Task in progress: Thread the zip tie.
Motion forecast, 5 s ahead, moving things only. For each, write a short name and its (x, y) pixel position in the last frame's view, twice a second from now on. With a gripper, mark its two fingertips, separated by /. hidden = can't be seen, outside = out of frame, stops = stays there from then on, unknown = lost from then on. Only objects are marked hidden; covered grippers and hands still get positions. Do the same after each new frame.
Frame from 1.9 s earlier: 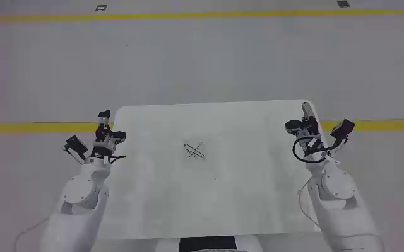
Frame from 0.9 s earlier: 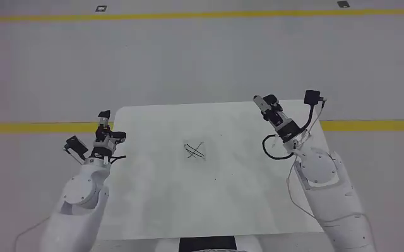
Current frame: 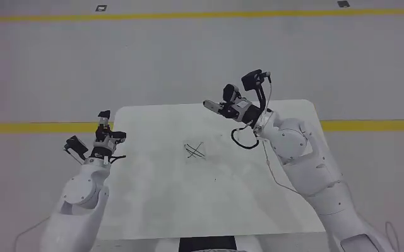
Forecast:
robot's right gripper: (203, 105)/(225, 90) (203, 105)/(225, 90) (183, 134)/(208, 109) (180, 139)/(203, 114) (180, 149)/(200, 123) (181, 154)/(201, 129) (181, 162)/(201, 137) (180, 162)/(200, 137) (179, 159)/(201, 137) (182, 157)/(204, 137) (195, 151)/(195, 150)

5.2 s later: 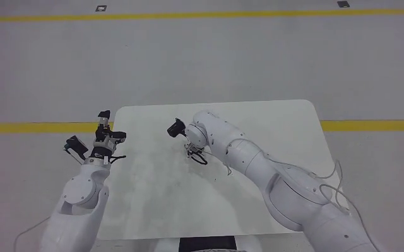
black zip tie: (195, 150) (195, 150) (195, 150) (195, 150) (195, 150) (194, 150) (193, 150) (191, 149) (189, 148) (184, 145) (182, 145)
robot's right gripper: (194, 151)/(195, 151) (194, 152)/(195, 151) (193, 152)/(194, 151) (191, 153)/(195, 149) (191, 153)/(195, 149) (194, 151)/(194, 151) (195, 149)/(195, 149) (191, 148)/(191, 147) (190, 147)/(191, 147) (183, 144)/(183, 144) (179, 145)/(179, 145)

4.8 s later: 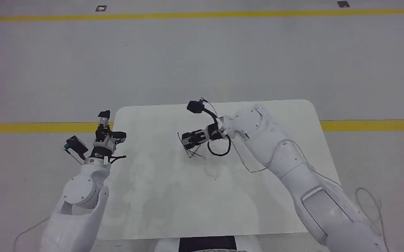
black zip tie: (183, 144) (181, 145) (168, 130) (165, 123) (161, 117) (161, 117) (161, 118) (161, 119) (159, 121) (157, 123) (156, 124)
robot's left gripper: (120, 133)/(106, 111) (120, 133)/(106, 111) (120, 133)/(106, 111) (120, 133)/(106, 111) (136, 139)/(124, 119) (147, 141)/(132, 121) (154, 136)/(135, 121) (154, 135)/(137, 119) (154, 130)/(148, 123) (153, 129)/(148, 124) (150, 128)/(150, 128)
robot's right gripper: (181, 143)/(181, 143) (179, 145)/(179, 145) (167, 130)/(167, 130) (163, 121)/(163, 121) (161, 114)/(161, 114) (160, 114)/(160, 114) (161, 115)/(161, 115) (161, 117)/(161, 117) (160, 119)/(160, 119) (157, 121)/(157, 121) (156, 122)/(156, 122)

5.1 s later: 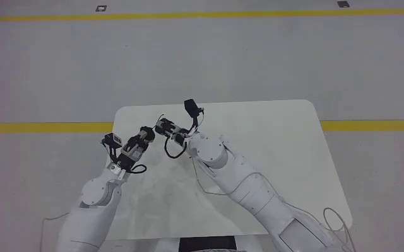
black zip tie: (156, 124) (155, 126) (154, 136) (153, 145) stops
robot's left gripper: (151, 128)/(150, 128) (148, 133)/(148, 132) (142, 139)/(142, 139) (142, 151)/(142, 151) (141, 151)/(141, 151) (141, 151)/(141, 151) (141, 151)/(141, 151) (141, 151)/(141, 151) (141, 151)/(141, 151) (149, 156)/(130, 141) (150, 156)/(124, 137)
robot's right gripper: (156, 122)/(156, 123) (161, 114)/(171, 130) (166, 119)/(173, 141) (174, 118)/(174, 149) (172, 118)/(170, 153) (170, 121)/(166, 149) (165, 132)/(163, 145) (161, 137)/(160, 143) (160, 140)/(160, 140) (161, 135)/(161, 136) (159, 137)/(159, 137)

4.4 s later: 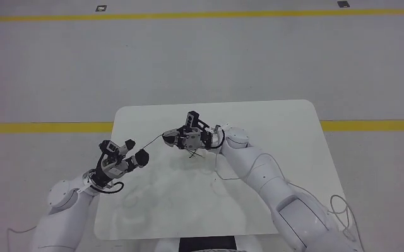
black zip tie: (153, 140) (152, 142) (150, 144) (148, 146) (146, 148) (145, 150) (145, 151) (145, 151) (143, 150) (140, 150) (129, 153)
robot's left gripper: (148, 155)/(133, 143) (150, 157)/(124, 138) (153, 156)/(126, 134) (153, 152)/(137, 138) (152, 150)/(140, 140) (152, 150)/(144, 142) (151, 148)/(149, 146) (152, 148)/(151, 147) (149, 147)/(149, 147) (146, 147)/(146, 146) (139, 151)/(138, 151)
robot's right gripper: (162, 134)/(162, 135) (159, 137)/(159, 137) (155, 140)/(155, 141) (155, 140)/(155, 141) (153, 145)/(153, 145) (152, 147)/(152, 148) (152, 148)/(152, 149) (152, 148)/(152, 148) (158, 135)/(159, 148) (171, 120)/(169, 151) (171, 120)/(169, 151)

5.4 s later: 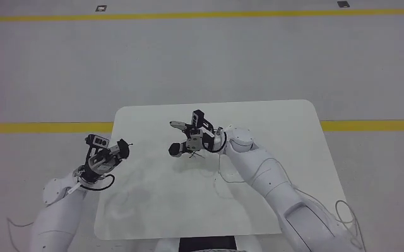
black zip tie: (122, 148) (127, 143) (130, 139) stops
robot's left gripper: (128, 144)/(128, 144) (130, 142)/(130, 142) (137, 135)/(137, 135) stops
robot's right gripper: (171, 120)/(169, 151) (171, 120)/(169, 151) (171, 120)/(169, 151) (171, 120)/(169, 151) (172, 118)/(175, 146) (166, 126)/(187, 143) (167, 129)/(193, 137) (170, 136)/(199, 128) (173, 146)/(198, 128) (182, 154)/(197, 124) (185, 159)/(197, 127)

